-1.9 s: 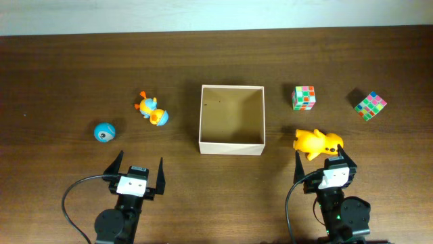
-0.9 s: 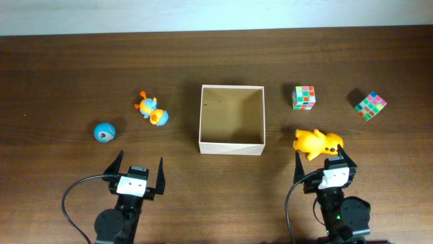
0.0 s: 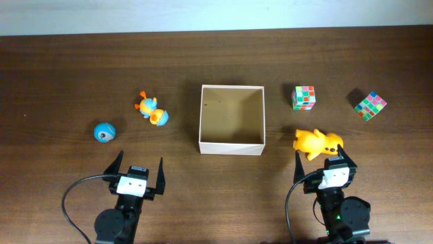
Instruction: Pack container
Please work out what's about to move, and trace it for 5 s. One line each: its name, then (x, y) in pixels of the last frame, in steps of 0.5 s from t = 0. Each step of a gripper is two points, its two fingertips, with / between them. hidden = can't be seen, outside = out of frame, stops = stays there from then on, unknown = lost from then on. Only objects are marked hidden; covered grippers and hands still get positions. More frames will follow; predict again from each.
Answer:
robot's right gripper: (298, 152)/(334, 146) (288, 155)/(322, 145) (303, 155)/(341, 146) (300, 137)/(339, 122) (293, 106)/(329, 103) (292, 76)/(326, 79) (304, 82)/(336, 85) (298, 85)/(328, 86) (293, 94)/(322, 93) (290, 99)/(316, 98) (292, 100)/(312, 100)

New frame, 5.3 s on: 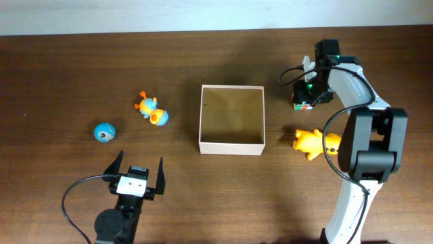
multicolored puzzle cube: (303, 98) (306, 97) (306, 82) (275, 68) (227, 81) (218, 93) (222, 103) (219, 105) (212, 111) stops
robot's right gripper: (295, 100)/(310, 100) (296, 101)/(311, 100) (299, 81)/(315, 81) (273, 64)/(286, 62) (210, 91)/(222, 82) (211, 97)/(225, 89) (214, 107)/(228, 101) (209, 106)/(224, 103) (201, 107)/(220, 104) (203, 110)/(222, 107) (201, 107)/(220, 104)

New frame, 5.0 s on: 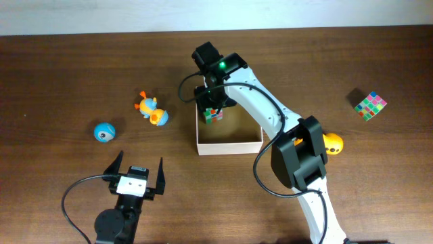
multicolored puzzle cube: (213, 111) (212, 111) (212, 111) (212, 112) (209, 110) (205, 108) stops
robot's right gripper: (201, 107)/(220, 104) (214, 114)/(231, 109) (221, 114)/(228, 112) (222, 121)/(229, 119) (210, 120)/(217, 118) (203, 117)/(210, 115) (210, 122)/(217, 120) (222, 114)/(229, 112) (228, 105)/(234, 103) (222, 106)/(228, 104) (217, 109)/(224, 106)

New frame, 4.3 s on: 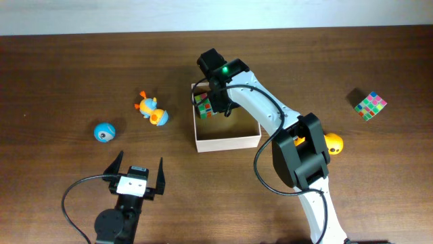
robot's right gripper: (224, 106)/(231, 103) (219, 108)/(226, 105) (215, 109)/(222, 107) (223, 107)/(230, 105) (226, 98)/(237, 95) (281, 72)/(299, 71) (354, 81)/(372, 87) (363, 88)/(383, 102) (364, 95)/(382, 110) (363, 97)/(380, 112) (361, 102)/(374, 114)

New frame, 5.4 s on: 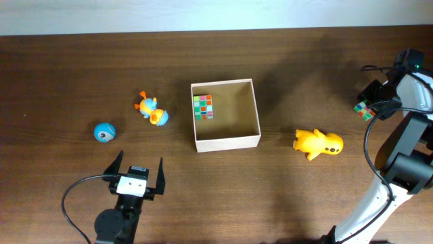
multicolored puzzle cube: (369, 107) (355, 98) (348, 90) (343, 84) (343, 84) (343, 84) (342, 84) (341, 84) (339, 85) (338, 81) (327, 61)
robot's right gripper: (360, 102)/(373, 113) (350, 88)/(362, 99) (339, 71)/(351, 80) (340, 66)/(360, 69) (336, 63)/(361, 62) (328, 79)/(351, 79) (328, 88)/(347, 88) (327, 80)/(347, 80) (329, 82)/(343, 82) (327, 82)/(341, 82) (319, 52)/(331, 53)

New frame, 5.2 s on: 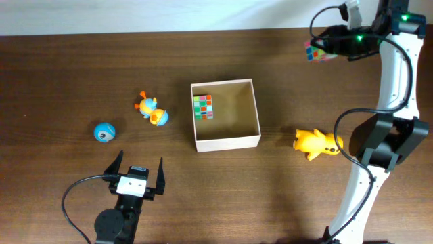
multicolored puzzle cube: (320, 49) (252, 63) (216, 88) (226, 98) (228, 101) (228, 101) (226, 99) (224, 100) stops
robot's right gripper: (310, 43)/(320, 45) (237, 57)/(245, 57) (203, 90)/(214, 85) (216, 93)/(230, 86) (220, 98)/(234, 93) (213, 98)/(228, 94) (213, 94)/(228, 91) (213, 93)/(230, 90) (213, 94)/(231, 91) (221, 98)/(233, 95) (233, 95)/(243, 91)

